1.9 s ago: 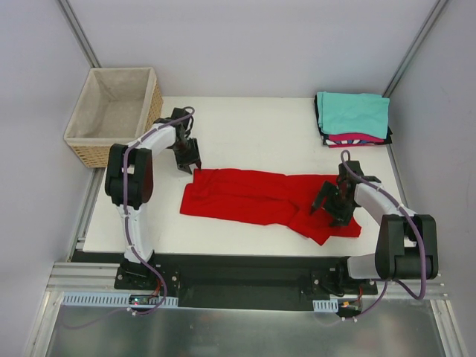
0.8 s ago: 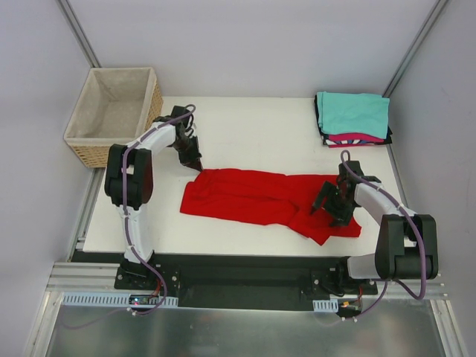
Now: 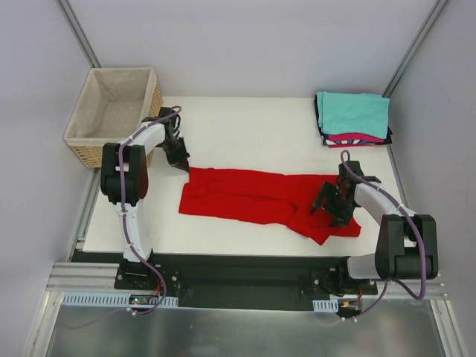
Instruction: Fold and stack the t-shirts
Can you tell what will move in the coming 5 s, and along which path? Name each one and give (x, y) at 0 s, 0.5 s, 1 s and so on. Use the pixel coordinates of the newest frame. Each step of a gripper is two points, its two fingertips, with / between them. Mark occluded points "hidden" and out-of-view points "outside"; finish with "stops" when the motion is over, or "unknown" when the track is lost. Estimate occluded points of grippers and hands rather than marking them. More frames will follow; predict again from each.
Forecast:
robot's left gripper: (188, 170)/(189, 169) (182, 170)/(196, 163) (176, 171)/(191, 165) (181, 192)/(192, 186) (190, 195)/(199, 190) (194, 192)/(195, 192) (190, 175)/(190, 175) (179, 175)/(179, 175) (181, 190)/(181, 189) (175, 197)/(190, 190) (186, 175)/(201, 168)
robot's right gripper: (312, 213)/(330, 224) (312, 213)/(330, 224) (312, 213)/(330, 224) (312, 213)/(330, 224) (312, 214)/(330, 224) (311, 214)/(330, 224) (312, 214)/(330, 224) (312, 214)/(330, 224) (312, 214)/(330, 224) (312, 213)/(331, 224) (321, 199)/(340, 210)

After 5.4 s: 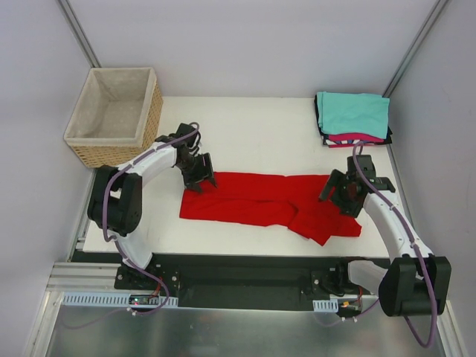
red t-shirt: (271, 203) (271, 203) (273, 205) (274, 207) (272, 208) (260, 198) (248, 187) (242, 184) stops
robot's left gripper: (203, 191)/(217, 186) (201, 198)/(213, 193) (200, 204)/(213, 199) (201, 222)/(214, 217) (202, 221)/(215, 216) (205, 208)/(218, 204) (203, 210)/(216, 205) (202, 210)/(215, 205) (198, 212)/(212, 207) (193, 227)/(207, 223) (197, 236)/(211, 232)
robot's right gripper: (320, 201)/(340, 212) (321, 202)/(341, 213) (323, 204)/(344, 215) (319, 208)/(339, 218) (315, 197)/(334, 207) (303, 180)/(321, 187) (279, 150)/(297, 156) (269, 139)/(287, 146) (262, 139)/(285, 139) (274, 170)/(299, 169) (276, 173)/(301, 173)

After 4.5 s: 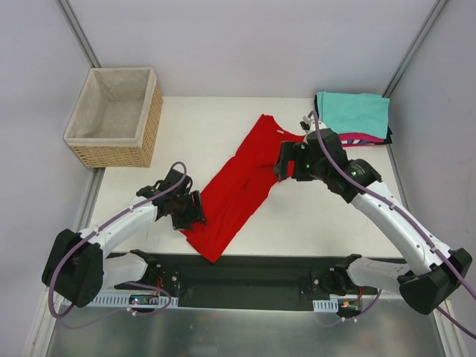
red t-shirt: (242, 184) (244, 185) (259, 186) (263, 186) (263, 185) (263, 185) (262, 184) (254, 186) (250, 188) stops
robot's left gripper: (193, 227)/(207, 223) (197, 236)/(211, 232) (227, 243)/(241, 241) (242, 233)/(256, 234) (222, 203)/(237, 202) (207, 207)/(223, 206) (206, 206)/(222, 204) (203, 205)/(219, 203) (200, 206)/(216, 204) (213, 205)/(228, 203) (207, 228)/(221, 225)
robot's right gripper: (274, 170)/(299, 169) (276, 173)/(301, 173) (278, 175)/(303, 175) (283, 169)/(309, 170) (271, 138)/(292, 143) (265, 129)/(282, 138) (255, 119)/(268, 132) (230, 121)/(242, 133) (240, 125)/(257, 133) (253, 166)/(277, 165) (276, 214)/(302, 211)

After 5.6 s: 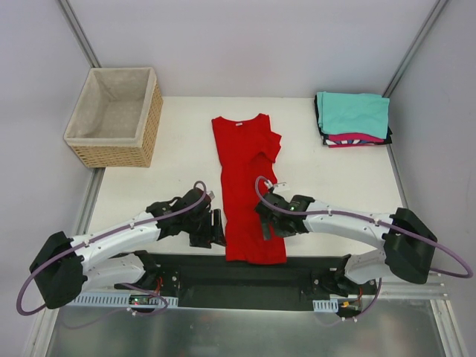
red t-shirt: (250, 188) (250, 188) (250, 188) (250, 188) (251, 188) (251, 188) (251, 188) (251, 188) (251, 188) (246, 175) (243, 171)
robot's left gripper: (212, 245)/(226, 243) (221, 234)/(236, 233) (225, 220)/(239, 218) (229, 230)/(243, 227) (229, 224)/(243, 221) (231, 194)/(245, 191) (241, 162)/(253, 158) (230, 153)/(241, 148) (231, 152)/(242, 147) (228, 139)/(239, 133) (229, 142)/(240, 137)
robot's right gripper: (271, 234)/(296, 229) (259, 222)/(286, 216) (262, 210)/(288, 207) (281, 210)/(307, 209) (283, 209)/(309, 209) (283, 208)/(310, 208) (284, 206)/(311, 205) stops

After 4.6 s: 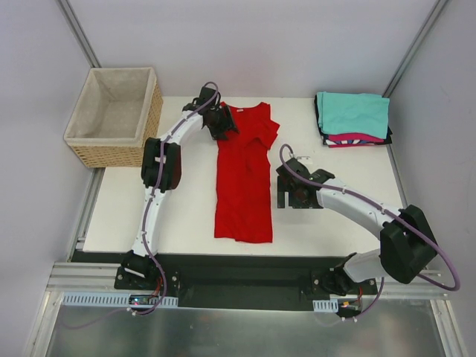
robot's left gripper: (228, 137)/(239, 131) (229, 145)/(241, 140) (202, 214)/(216, 211) (198, 234)/(212, 230) (214, 229)/(225, 224) (213, 235)/(221, 231) (212, 236)/(220, 233) (217, 234)/(223, 231) (217, 233)/(218, 233) stops
robot's right gripper: (286, 205)/(312, 204) (284, 203)/(309, 203) (280, 219)/(305, 218) (273, 233)/(297, 230) (274, 233)/(298, 231) (275, 233)/(299, 231) (272, 233)/(297, 230) (274, 232)/(298, 230) (271, 232)/(296, 230) (255, 235)/(278, 234) (251, 240)/(270, 241)

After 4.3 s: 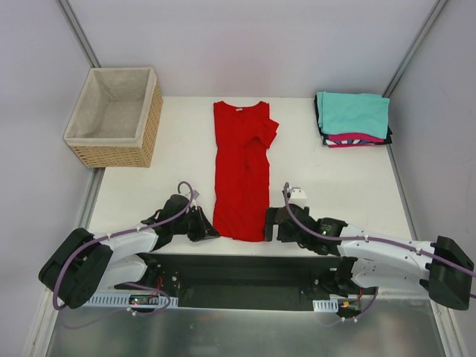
red t-shirt: (243, 171) (243, 171) (243, 171) (243, 171) (243, 171) (243, 171) (243, 172) (242, 173) (242, 170) (242, 163) (242, 157)
robot's left gripper: (217, 233)/(218, 233) (217, 233)/(218, 233) (217, 233)/(218, 233) (217, 234)/(218, 233) (218, 233)/(219, 233) (219, 233)/(219, 233) (212, 235)/(213, 235) (212, 232)/(213, 232) (214, 227)/(214, 227) (217, 205)/(218, 204) (218, 184)/(219, 184)
robot's right gripper: (263, 230)/(287, 229) (252, 240)/(273, 241) (256, 241)/(269, 242) (264, 238)/(276, 240) (261, 235)/(270, 237) (267, 237)/(267, 237) (272, 235)/(272, 235) (271, 233)/(271, 233) (267, 224)/(267, 224) (272, 207)/(272, 207) (268, 190)/(268, 190)

